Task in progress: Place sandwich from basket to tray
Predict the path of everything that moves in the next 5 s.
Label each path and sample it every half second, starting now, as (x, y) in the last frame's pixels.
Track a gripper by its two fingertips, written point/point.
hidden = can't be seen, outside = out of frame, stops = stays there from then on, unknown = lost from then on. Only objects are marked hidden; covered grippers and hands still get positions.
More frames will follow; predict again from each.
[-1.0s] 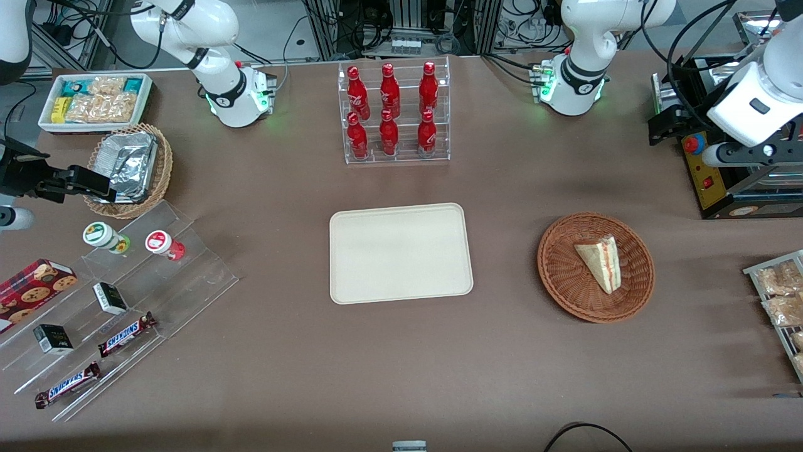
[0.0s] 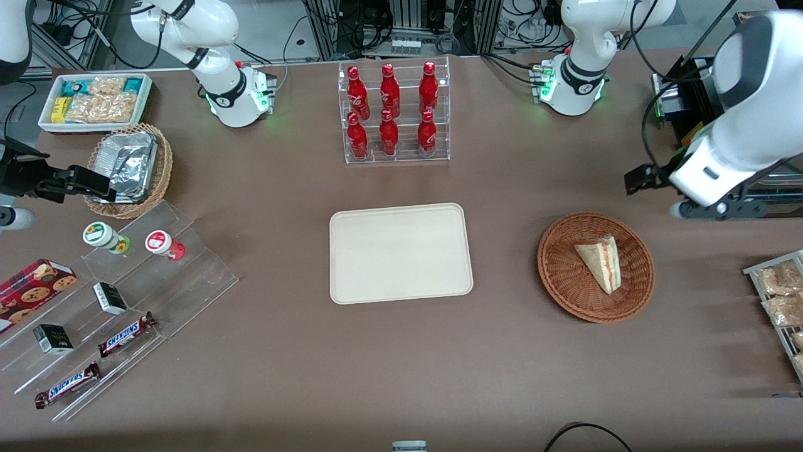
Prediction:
triangular sandwich: (601, 262) (601, 262) (601, 262) (601, 262) (601, 262) (603, 262) (595, 257) (537, 252) (467, 257) (426, 259) (404, 258)
gripper: (629, 191)/(675, 191) (617, 225)/(657, 222) (607, 249)/(640, 236) (600, 254)/(629, 237) (591, 254)/(620, 238) (593, 252)/(611, 242) (597, 241)/(602, 239) (536, 229)/(542, 228) (465, 234)/(471, 233) (415, 245)/(421, 244) (398, 242)/(404, 241)

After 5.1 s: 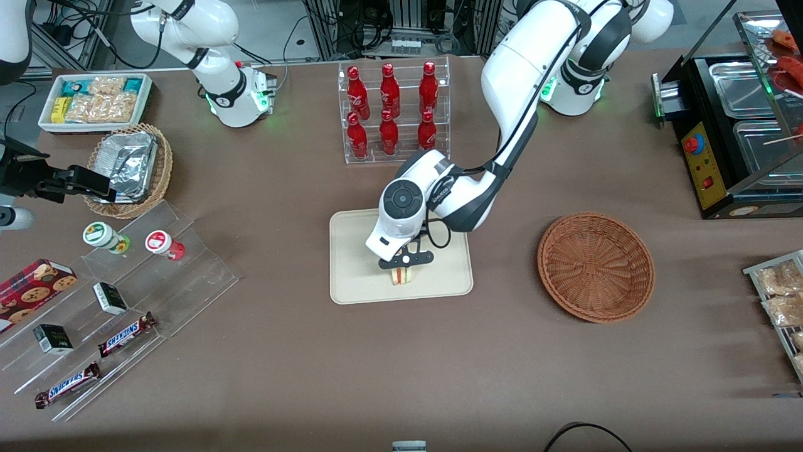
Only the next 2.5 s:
gripper: (395, 241)/(404, 240) (378, 243)/(411, 238) (389, 254)/(427, 248) (454, 266)/(495, 264) (521, 241)/(564, 245) (588, 195)/(634, 198)

